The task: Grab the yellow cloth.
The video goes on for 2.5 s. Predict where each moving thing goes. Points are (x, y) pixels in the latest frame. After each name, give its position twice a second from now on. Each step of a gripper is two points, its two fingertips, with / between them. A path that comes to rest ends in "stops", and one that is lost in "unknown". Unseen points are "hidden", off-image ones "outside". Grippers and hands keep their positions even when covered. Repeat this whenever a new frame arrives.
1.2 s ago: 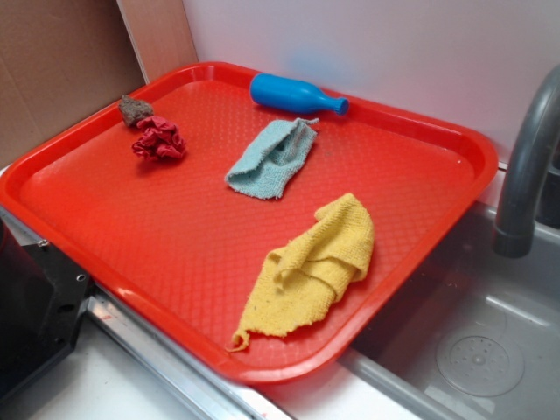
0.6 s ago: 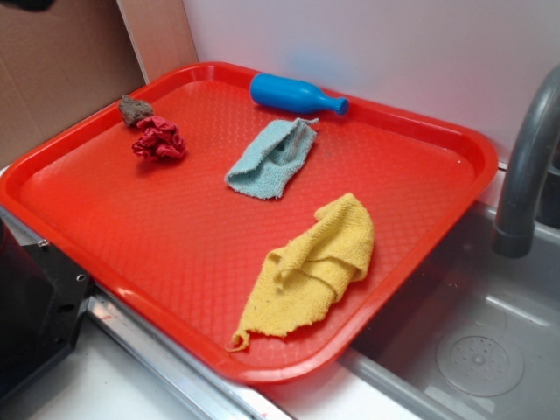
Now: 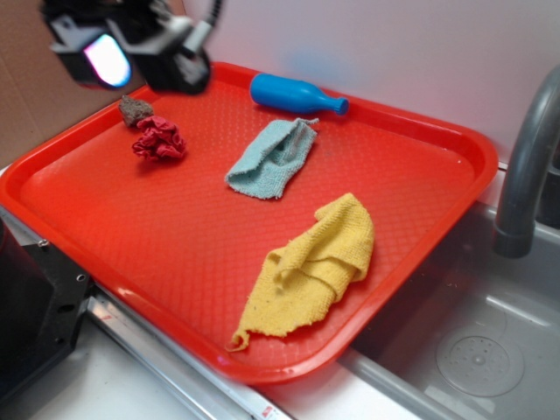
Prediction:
yellow cloth: (309, 270) (309, 270) (310, 272) (319, 266) (297, 246) (271, 229)
robot's right gripper: (127, 92)/(191, 93) (233, 170)/(308, 177) (287, 228)/(359, 247) (319, 242)/(384, 267) (341, 248)/(374, 261) (283, 176)/(303, 180)

